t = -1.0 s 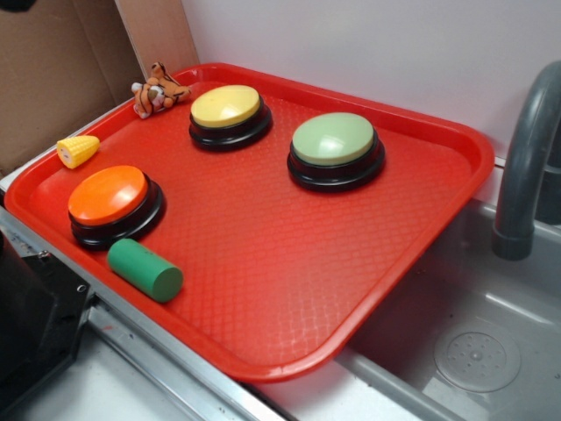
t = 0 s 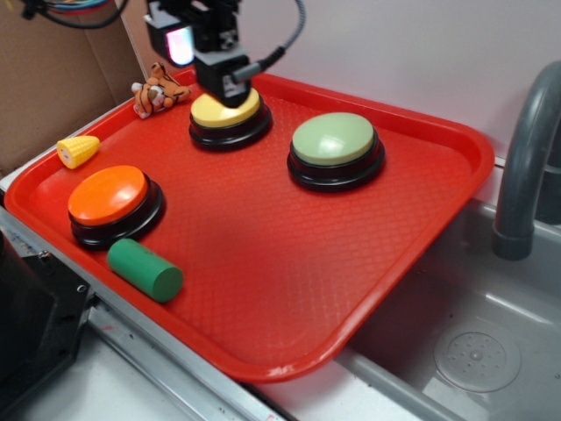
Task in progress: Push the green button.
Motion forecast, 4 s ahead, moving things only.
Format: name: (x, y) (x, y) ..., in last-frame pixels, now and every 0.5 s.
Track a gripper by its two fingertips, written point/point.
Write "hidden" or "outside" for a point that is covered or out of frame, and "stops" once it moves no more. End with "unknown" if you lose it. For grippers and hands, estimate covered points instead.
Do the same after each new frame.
robot's right gripper: (195, 66)/(238, 94) (283, 83)/(325, 116) (315, 123)/(357, 151) (297, 119)/(336, 151) (262, 57)/(303, 84) (246, 47)/(286, 74) (221, 36)/(262, 62) (206, 26)/(247, 52) (187, 14)/(231, 38)

